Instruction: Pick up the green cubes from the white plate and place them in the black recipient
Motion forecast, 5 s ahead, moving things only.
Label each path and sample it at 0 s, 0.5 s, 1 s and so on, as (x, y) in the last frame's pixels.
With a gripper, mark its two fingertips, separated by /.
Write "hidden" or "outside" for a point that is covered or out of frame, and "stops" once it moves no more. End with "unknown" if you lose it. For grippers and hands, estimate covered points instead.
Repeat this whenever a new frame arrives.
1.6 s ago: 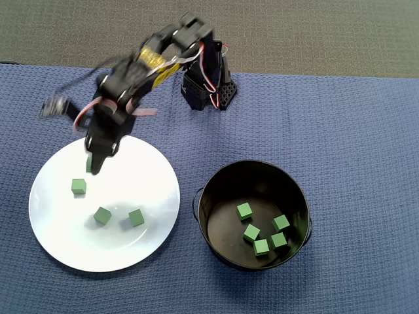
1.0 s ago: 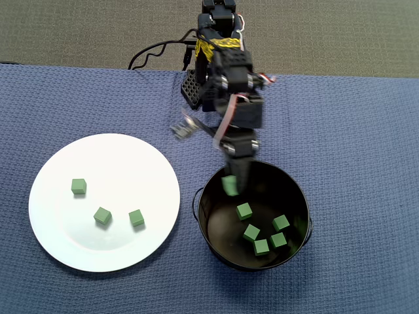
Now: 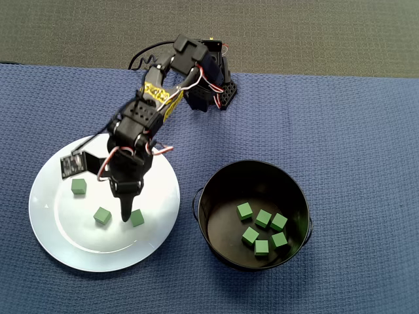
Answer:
green cube: (136, 218) (136, 218) (136, 218) (136, 218) (141, 187) (192, 187) (273, 207) (248, 197) stops
gripper: (121, 200)/(123, 214) (122, 211)/(126, 224) (134, 216)/(140, 229) (133, 218)/(135, 222) (120, 202)/(120, 203) (220, 191)/(221, 192) (239, 187)/(251, 200) (97, 175)/(97, 176) (83, 176)/(81, 182) (85, 179)/(79, 201) (85, 180)/(85, 202)

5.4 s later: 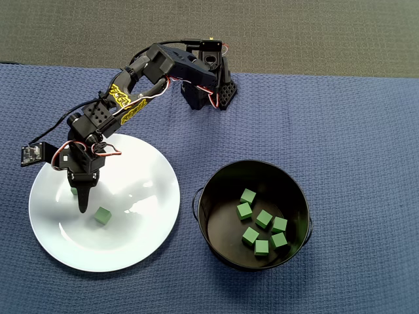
green cube: (264, 219) (264, 219) (264, 219) (264, 219) (265, 218) (269, 215) stops
green cube: (78, 188) (76, 185) (92, 175) (193, 200) (250, 205) (248, 216) (247, 222) stops
green cube: (250, 236) (250, 236) (250, 236) (250, 236) (249, 238) (241, 247) (236, 252) stops
gripper: (81, 187)/(82, 207) (80, 187)/(80, 190) (83, 168)/(82, 170) (206, 206)/(207, 208) (250, 198)/(262, 209) (120, 189)/(121, 192) (88, 196)/(98, 216) (95, 205)/(111, 225) (105, 217)/(123, 232) (101, 222)/(119, 236) (99, 220)/(114, 234)

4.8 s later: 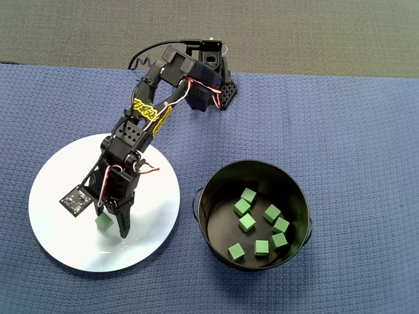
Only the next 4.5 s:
green cube: (104, 222) (102, 220) (100, 218) (117, 198) (148, 166) (240, 184) (256, 220) (266, 242) stops
green cube: (261, 247) (261, 247) (261, 247) (261, 247) (261, 247) (261, 247) (261, 253) (261, 257) stops
gripper: (101, 221)/(116, 235) (98, 219)/(109, 230) (97, 219)/(99, 221) (97, 206)/(98, 208) (147, 169)/(148, 171) (242, 185)/(243, 187) (230, 172)/(234, 177) (202, 132)/(202, 132) (194, 136)/(194, 136) (195, 138)/(195, 138)

